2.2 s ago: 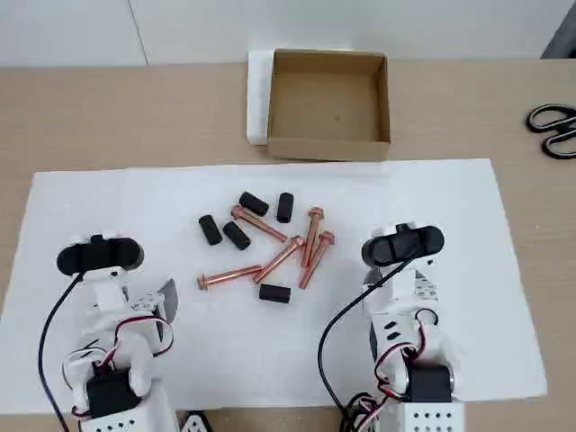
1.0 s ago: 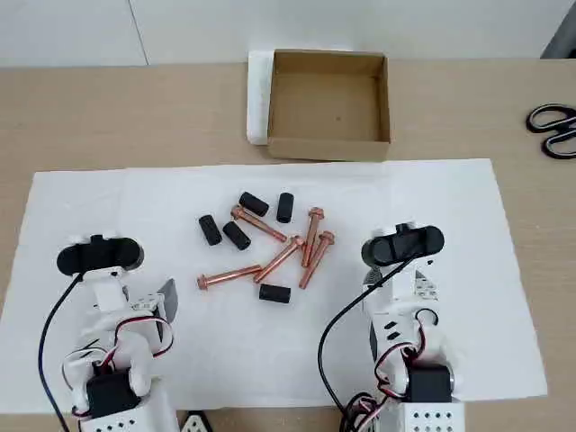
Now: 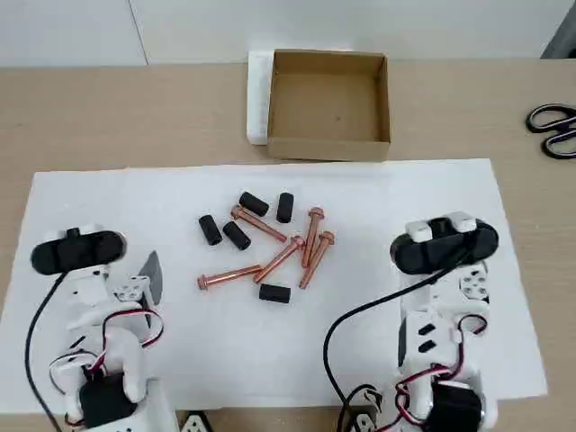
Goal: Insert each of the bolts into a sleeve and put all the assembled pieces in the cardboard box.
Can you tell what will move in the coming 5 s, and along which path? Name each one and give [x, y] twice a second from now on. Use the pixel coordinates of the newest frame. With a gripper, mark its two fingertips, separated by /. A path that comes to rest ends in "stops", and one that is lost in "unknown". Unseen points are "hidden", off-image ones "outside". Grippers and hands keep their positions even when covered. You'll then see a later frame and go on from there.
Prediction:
copper bolt: [312, 236] [312, 236] [312, 236] [312, 236] [312, 236] [312, 236] [311, 237] [321, 226] [332, 203] [348, 198] [364, 198]
copper bolt: [317, 259] [317, 259] [317, 259] [317, 259] [317, 259] [317, 259] [317, 259] [344, 274] [349, 276] stops
left gripper: [104, 257]/[155, 250] [110, 254]/[161, 247] [134, 257]/[184, 254] [144, 255]/[194, 252] [153, 253]/[203, 251] [151, 253]/[202, 251] [151, 253]/[202, 251] [151, 253]/[202, 251] [151, 251]/[202, 250] [154, 235]/[205, 233] [158, 214]/[209, 212]
right gripper: [412, 248]/[429, 247] [406, 232]/[425, 230] [383, 211]/[404, 209] [344, 208]/[370, 203] [306, 206]/[337, 198] [300, 216]/[331, 209] [301, 229]/[330, 225] [312, 217]/[332, 215] [320, 192]/[340, 189] [335, 186]/[356, 182] [352, 185]/[373, 182]

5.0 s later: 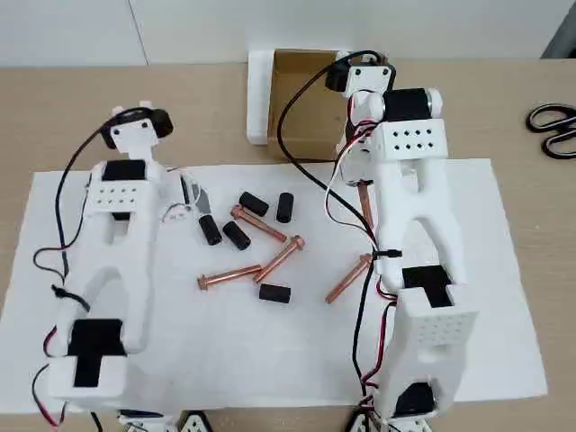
copper bolt: [364, 198] [364, 198] [364, 198] [364, 198] [365, 195] [370, 184] [378, 189] [378, 196] [392, 196] [407, 196] [419, 196]
black sleeve: [210, 229] [210, 229] [209, 230] [205, 228] [194, 213] [195, 197] [221, 200] [217, 205] [261, 215] [305, 225] [340, 234]
left gripper: [158, 214]/[209, 212] [179, 234]/[225, 229] [187, 234]/[222, 229] [191, 231]/[218, 226] [182, 216]/[207, 214] [185, 197]/[208, 199] [210, 198]/[233, 203] [206, 203]/[229, 208] [250, 212]/[273, 219] [295, 221]/[317, 230] [330, 228]/[352, 239]
right gripper: [352, 185]/[373, 182] [352, 185]/[373, 182] [352, 185]/[373, 182] [352, 185]/[373, 182] [353, 182]/[374, 179] [357, 171]/[379, 168] [366, 175]/[387, 172] [366, 183]/[388, 180] [381, 182]/[403, 181] [397, 181]/[418, 181] [409, 181]/[430, 182]

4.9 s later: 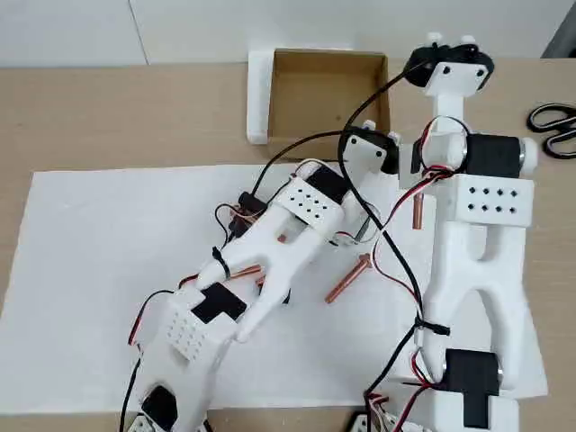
copper bolt: [419, 196] [419, 196] [419, 196] [371, 206] [311, 218] [268, 237] [229, 257] [190, 278] [182, 282] stops
left gripper: [330, 228]/[352, 239] [327, 230]/[351, 242] [330, 233]/[360, 244] [228, 191]/[262, 194] [101, 138]/[137, 131] [69, 137]/[105, 126] [62, 149]/[96, 137] [54, 161]/[87, 147] [52, 162]/[85, 149] [61, 174]/[96, 161] [87, 192]/[124, 183]
right gripper: [409, 181]/[430, 182] [409, 181]/[430, 182] [409, 181]/[430, 182] [359, 194]/[380, 192] [296, 211]/[318, 204] [254, 231]/[274, 223] [216, 253]/[236, 244] [179, 274]/[198, 265] [193, 257]/[219, 243] [252, 221]/[283, 209] [322, 209]/[353, 204]

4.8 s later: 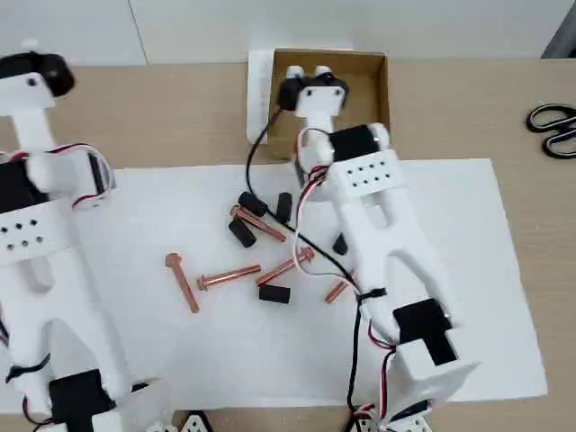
black sleeve: [345, 239] [345, 239] [345, 239] [345, 239] [344, 240] [343, 240] [343, 238] [343, 225] [348, 204] [367, 203] [387, 202]
left gripper: [74, 191]/[111, 181] [106, 193]/[144, 186] [106, 193]/[144, 186] [106, 193]/[144, 186] [106, 193]/[144, 186] [106, 193]/[144, 186] [108, 195]/[146, 190] [112, 200]/[149, 194] [125, 220]/[160, 212] [146, 256]/[179, 249] [167, 292]/[199, 285]
right gripper: [303, 200]/[337, 191] [349, 223]/[378, 223] [342, 242]/[372, 242] [333, 237]/[364, 238] [327, 233]/[359, 232] [329, 238]/[356, 239] [330, 236]/[355, 238] [331, 222]/[355, 224] [336, 205]/[359, 203] [356, 203]/[379, 202] [375, 202]/[399, 202]

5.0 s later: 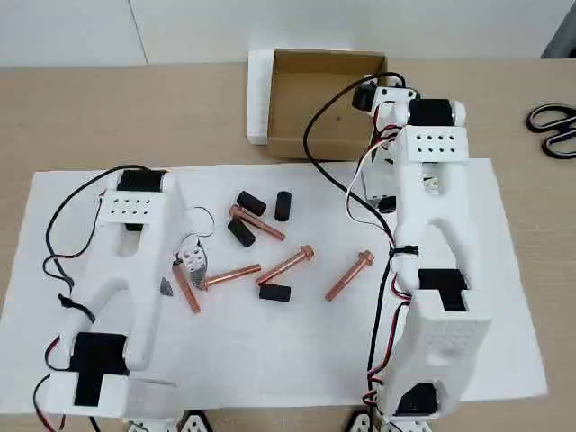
copper bolt: [182, 282] [182, 282] [182, 282] [185, 280] [190, 274] [177, 229] [165, 185] [198, 168] [225, 157] [247, 159] [263, 140]
black sleeve: [387, 202] [387, 202] [387, 202] [387, 202] [387, 202] [404, 191] [420, 181] hidden hidden [377, 229] [331, 241]
left gripper: [167, 292]/[199, 285] [160, 287]/[192, 278] [156, 284]/[188, 274] [162, 280]/[191, 270] [175, 268]/[196, 262] [163, 221]/[183, 214] [151, 175]/[170, 166] [186, 156]/[205, 150] [214, 143]/[234, 139] [235, 143]/[256, 141] [253, 125]/[277, 127]
right gripper: [375, 202]/[399, 202] [375, 202]/[399, 202] [375, 202]/[399, 202] [375, 202]/[399, 202] [375, 202]/[399, 202] [391, 195]/[417, 194] [407, 188]/[435, 187] [409, 203]/[439, 203] [410, 213]/[441, 214] [361, 226]/[391, 222] [315, 242]/[344, 233]

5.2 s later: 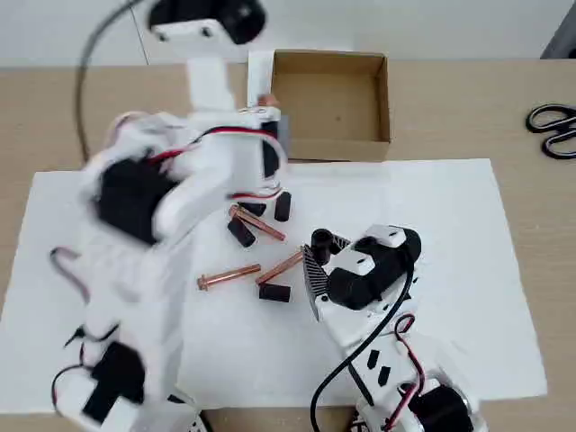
copper bolt: [267, 126] [277, 148] [287, 170] [299, 181] [312, 187] [322, 193] [318, 202] [315, 212] [316, 222] [319, 240] [320, 244]
left gripper: [259, 112]/[285, 115] [269, 134]/[294, 137] [278, 157]/[303, 159] [290, 171]/[313, 172] [303, 179]/[326, 181] [312, 186]/[335, 189] [309, 196]/[332, 198] [305, 205]/[328, 208] [306, 216]/[329, 219] [309, 221]/[340, 238] [296, 212]/[347, 228]

